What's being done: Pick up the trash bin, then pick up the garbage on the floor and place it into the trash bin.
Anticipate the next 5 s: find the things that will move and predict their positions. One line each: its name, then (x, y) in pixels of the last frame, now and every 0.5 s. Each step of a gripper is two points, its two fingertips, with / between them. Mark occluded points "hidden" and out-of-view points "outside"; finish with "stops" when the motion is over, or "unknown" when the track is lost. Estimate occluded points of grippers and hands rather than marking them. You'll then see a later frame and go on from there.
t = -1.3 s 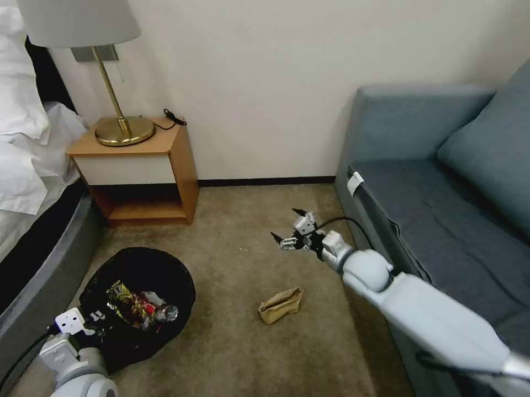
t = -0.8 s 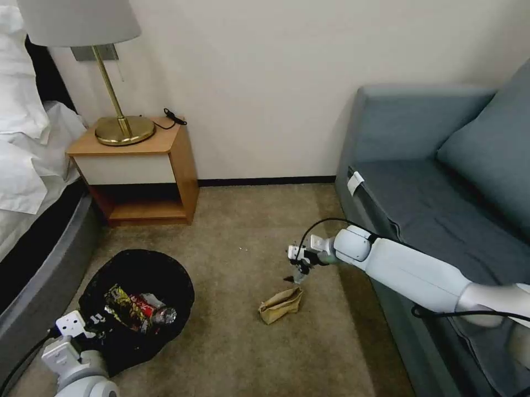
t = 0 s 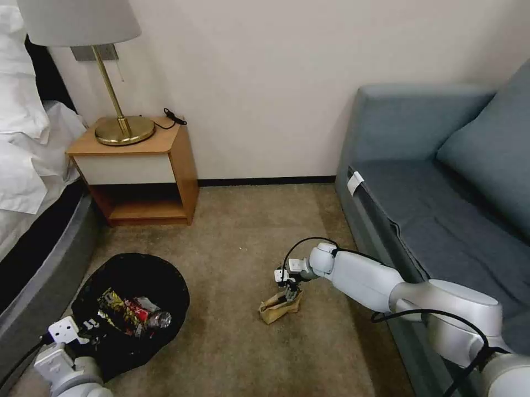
black-lined trash bin: (130, 314) (131, 315) (131, 315) (131, 313) (134, 311) (137, 307) (139, 304) (139, 303) (147, 307) (161, 321) (164, 327)
crumpled brown paper bag: (281, 305) (280, 307) (279, 307) (278, 300) (223, 258) (169, 252) (136, 287) (147, 296) (166, 298) (184, 310) (188, 313)
robot's left gripper: (84, 316)/(85, 316) (85, 317)/(86, 316) (85, 316)/(86, 316) (86, 315)/(87, 314) (89, 311)/(90, 310) (93, 309)/(94, 308) (94, 304)/(95, 304) (94, 303)/(95, 302) (104, 310)/(105, 309) (126, 327)/(127, 326) (126, 337)/(130, 334)
robot's right gripper: (278, 272)/(281, 298) (286, 281)/(289, 305) (285, 290)/(287, 304) (286, 292)/(286, 293) (261, 260)/(261, 260) (165, 251)/(164, 251) (154, 277)/(154, 277) (159, 264)/(152, 281) (165, 202)/(140, 239) (211, 187)/(186, 220) (231, 189)/(204, 220)

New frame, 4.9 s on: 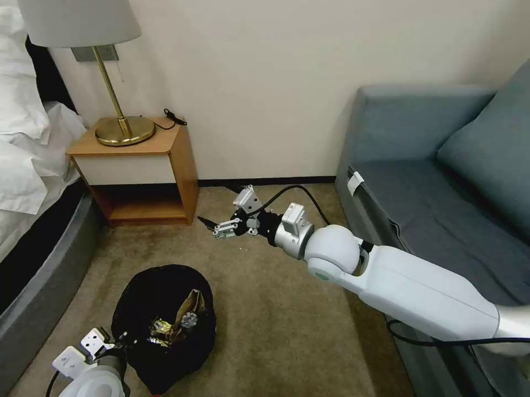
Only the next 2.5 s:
robot's left gripper: (128, 336)/(129, 335) (107, 335)/(127, 319) (94, 300)/(132, 283) (105, 268)/(149, 263) (105, 261)/(151, 258) (104, 263)/(150, 260)
robot's right gripper: (229, 188)/(202, 219) (238, 191)/(211, 221) (264, 177)/(233, 202) (346, 166)/(305, 177) (406, 211)/(355, 210) (406, 221)/(355, 217)

